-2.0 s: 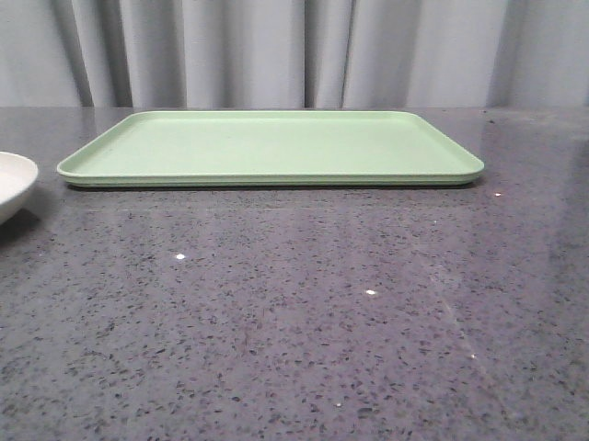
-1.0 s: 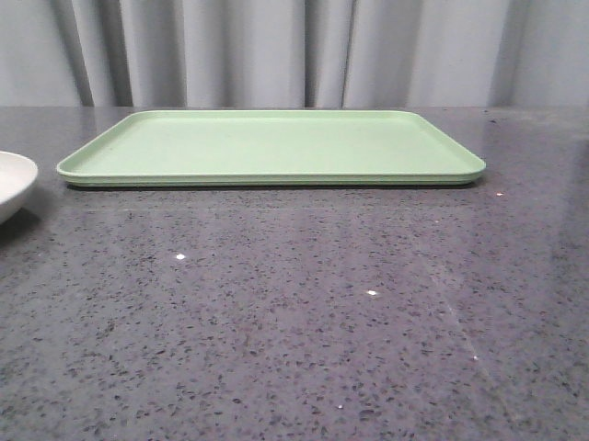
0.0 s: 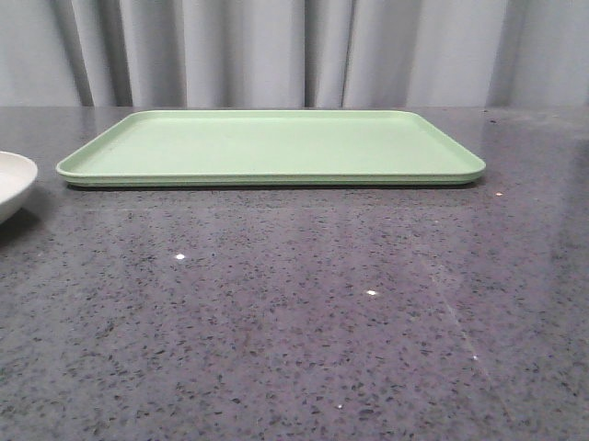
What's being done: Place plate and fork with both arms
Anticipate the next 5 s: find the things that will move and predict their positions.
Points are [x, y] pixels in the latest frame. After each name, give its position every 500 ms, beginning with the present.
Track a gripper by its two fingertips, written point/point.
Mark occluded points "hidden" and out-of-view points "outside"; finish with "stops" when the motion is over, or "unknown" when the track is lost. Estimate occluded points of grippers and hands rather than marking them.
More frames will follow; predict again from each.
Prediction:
pale pink plate: [14, 185] [14, 185] [14, 185] [14, 185] [14, 185] [13, 184] [11, 182] [10, 180] [17, 183] [54, 182] [158, 132]
yellow plastic fork: hidden hidden hidden hidden hidden hidden hidden hidden hidden [36, 162] [159, 121]

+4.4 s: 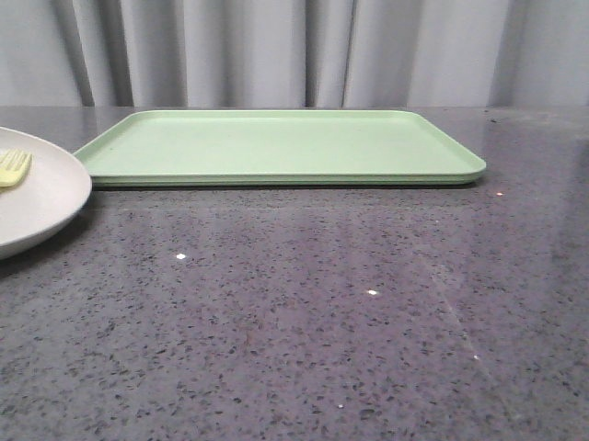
pale pink plate: [33, 192] [137, 142] [241, 92] [300, 73] [292, 101] [287, 121] [288, 131] [288, 139] stops
yellow plastic fork: [12, 170] [134, 129] [256, 88] [326, 75] [317, 106] [311, 127] [311, 133] stops
light blue plastic spoon: hidden hidden hidden [286, 71] [279, 100] [275, 120] [274, 129] [273, 134] stops
robot's left gripper: outside outside [133, 63]/[136, 62] [212, 73]/[215, 72] [209, 101]/[211, 100] [199, 106]/[202, 106] [196, 113]/[202, 111] [175, 113]/[196, 107] [92, 14]/[118, 11] [6, 35]/[35, 32] outside

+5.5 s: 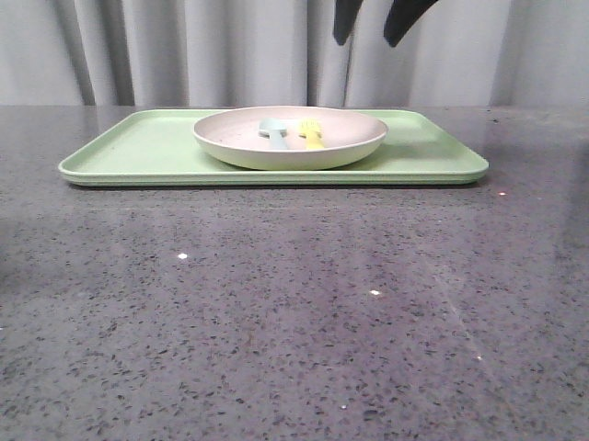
yellow plastic fork: [312, 135] [312, 135] [312, 135] [314, 134] [322, 132] [320, 98] [358, 52] [401, 80] [422, 115] [415, 134] [413, 139]
robot's right gripper: [346, 33]/[388, 37] [316, 104]/[357, 107] [307, 135]/[347, 140] [305, 142]/[346, 146] [322, 146]/[330, 147] [319, 123]/[327, 124] [357, 63]/[365, 64] [405, 89]/[413, 90] [419, 118]/[428, 120] [410, 137]/[418, 139] [408, 136]/[418, 139]

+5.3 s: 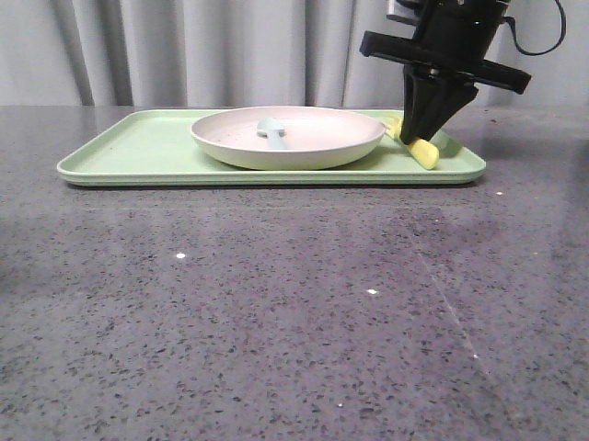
robot's right gripper: [407, 136]/[419, 139] [416, 112]/[443, 117] [445, 15]/[475, 21] outside outside outside stops

